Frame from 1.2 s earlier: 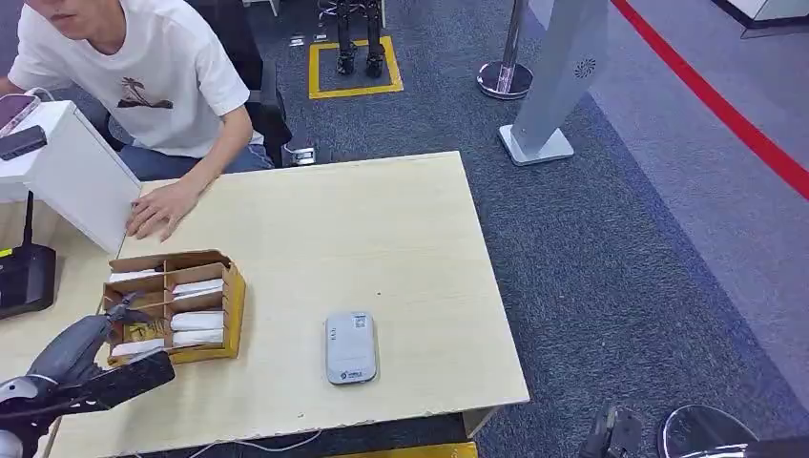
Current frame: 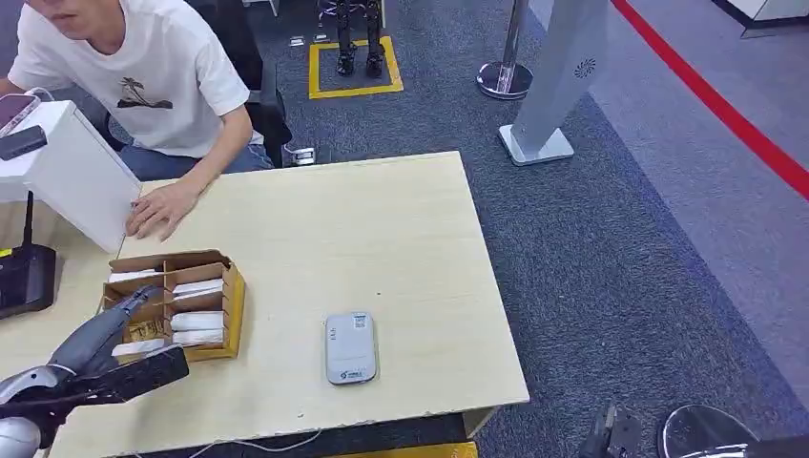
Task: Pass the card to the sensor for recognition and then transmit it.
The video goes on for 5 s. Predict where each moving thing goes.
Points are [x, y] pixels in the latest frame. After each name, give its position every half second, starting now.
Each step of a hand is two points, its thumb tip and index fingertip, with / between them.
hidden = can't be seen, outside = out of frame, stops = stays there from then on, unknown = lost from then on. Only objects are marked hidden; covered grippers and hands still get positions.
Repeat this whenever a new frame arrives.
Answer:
left robot hand: [126, 337]/[157, 288] [124, 333]/[159, 283] [113, 319]/[149, 267] [113, 301]/[155, 247] [117, 312]/[157, 264] [116, 343]/[146, 304] [112, 367]/[147, 328] [118, 365]/[157, 326] [127, 356]/[162, 317] [136, 348]/[165, 307] [139, 344]/[166, 304]

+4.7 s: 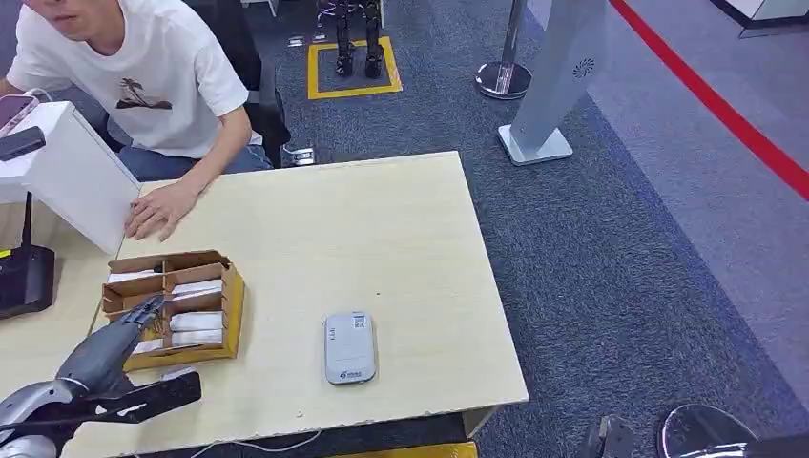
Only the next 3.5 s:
yellow cardboard box with dividers: [173, 309] [173, 309] [173, 314] [174, 323] stops
thin gold card: [144, 332] [144, 332] [151, 342] [161, 362] [146, 341] [110, 272] hidden hidden
left robot hand: [139, 344]/[167, 302] [140, 346]/[167, 309] [144, 355]/[164, 331] [144, 367]/[153, 356] [122, 345]/[131, 333] [81, 280]/[89, 268] outside outside
human hand: [133, 202]/[126, 226] [133, 202]/[126, 226] [132, 202]/[126, 226] [132, 202]/[126, 226] [133, 202]/[126, 226] [133, 202]/[126, 226] [89, 198]/[84, 219] [54, 195]/[49, 214]

